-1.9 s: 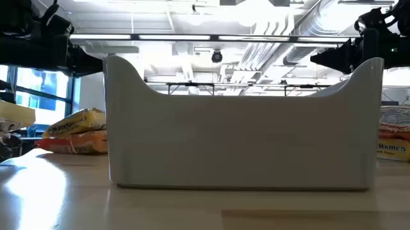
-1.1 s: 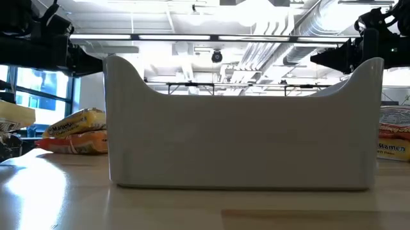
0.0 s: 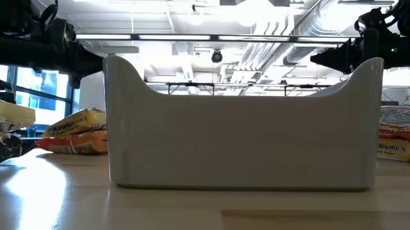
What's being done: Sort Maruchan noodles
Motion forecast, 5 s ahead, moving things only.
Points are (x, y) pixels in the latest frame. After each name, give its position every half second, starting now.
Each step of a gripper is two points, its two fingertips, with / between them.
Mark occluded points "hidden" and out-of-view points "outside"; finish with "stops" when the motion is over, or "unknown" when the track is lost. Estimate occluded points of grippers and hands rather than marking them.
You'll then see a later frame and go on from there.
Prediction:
robot's left gripper: (114, 65)/(114, 65) (116, 66)/(116, 66) (128, 88)/(128, 85) (137, 110)/(139, 110) (121, 124)/(126, 129) (119, 135)/(121, 138) (128, 117)/(128, 117) (134, 90)/(134, 90) stops

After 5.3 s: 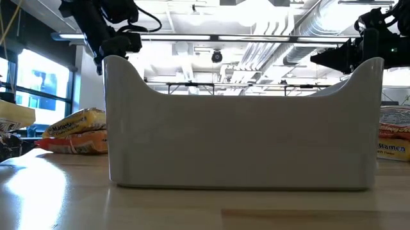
black and white snack packet: hidden hidden (159, 102) (176, 81) (185, 62) (187, 54) (186, 49) (188, 47) (191, 46) (203, 62) hidden
robot's left gripper: (129, 92)/(129, 92) (134, 88)/(134, 88) (152, 77)/(152, 77) (172, 51)/(172, 51) (180, 32)/(180, 32) (182, 23)/(182, 23) (183, 18)/(183, 18) (184, 15)/(184, 14) (172, 12)/(173, 8) (158, 39)/(159, 37) (154, 52)/(154, 52)
robot's right gripper: (310, 60)/(310, 60) (310, 52)/(310, 52) (298, 51)/(298, 51) (266, 53)/(267, 58) (214, 52)/(219, 57) (197, 51)/(202, 59) (192, 44)/(194, 50) (188, 46)/(190, 49) (191, 46)/(192, 48) (202, 63)/(205, 66) (205, 96)/(210, 100)

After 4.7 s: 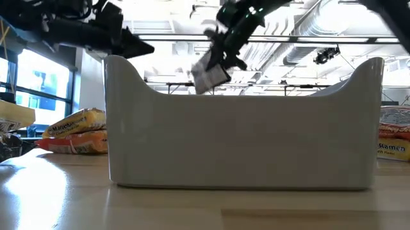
robot's right gripper: (209, 73)/(214, 77) (205, 106)/(211, 110) (205, 110)/(211, 113) (202, 109)/(211, 114) (204, 111)/(215, 116) (190, 106)/(200, 111) (193, 111)/(199, 114) (195, 110)/(196, 110) (196, 110)/(196, 110) (193, 108)/(204, 112) (191, 115)/(199, 117)

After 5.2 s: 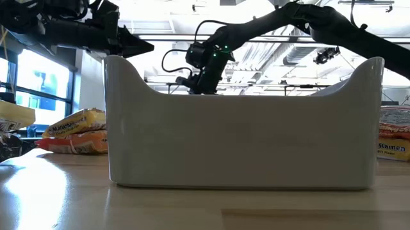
robot's right gripper: (193, 115)/(196, 116) (194, 110)/(194, 110) (192, 107)/(193, 108) (185, 106)/(201, 110) (189, 119)/(198, 121) (192, 115)/(193, 115) (183, 108)/(185, 109) (169, 102)/(180, 108) (197, 106)/(198, 106) (177, 109)/(177, 109) (187, 66)/(187, 66)

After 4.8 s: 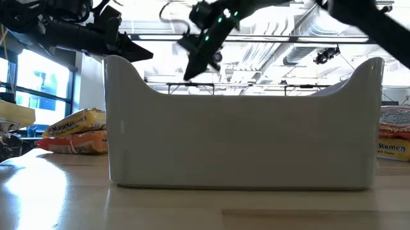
robot's left gripper: (154, 56)/(154, 56) (155, 60)/(155, 60) (162, 78)/(162, 78) (163, 76)/(163, 76) (162, 78)/(162, 77) (161, 80)/(162, 80) (161, 80)/(161, 80) (160, 77)/(160, 77) (159, 71)/(159, 70) (162, 82)/(162, 82) (165, 77)/(165, 77)
robot's right gripper: (187, 79)/(187, 79) (210, 88)/(210, 88) (216, 110)/(216, 110) (220, 119)/(220, 119) (222, 117)/(222, 117) (226, 120)/(226, 120) (230, 120)/(230, 120) (232, 97)/(232, 97) (275, 94)/(275, 94) (287, 128)/(294, 125) (273, 139)/(281, 131)

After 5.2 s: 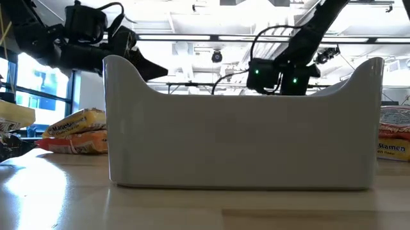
robot's left gripper: (169, 72)/(169, 72) (175, 63)/(175, 63) (180, 66)/(180, 63) (188, 68)/(188, 65) (186, 67)/(186, 65) (186, 67)/(186, 66) (186, 67)/(186, 66) (186, 67)/(186, 66) (192, 62)/(192, 61) (211, 77)/(211, 76) (244, 88)/(243, 91)
robot's right gripper: (279, 147)/(284, 139) (286, 136)/(287, 136) (279, 109)/(279, 109) (286, 109)/(288, 109) (295, 128)/(288, 116) (291, 135)/(282, 126) (285, 150)/(276, 141) (278, 144)/(277, 143) (278, 117)/(278, 117) (272, 104)/(272, 104) (273, 94)/(273, 94)

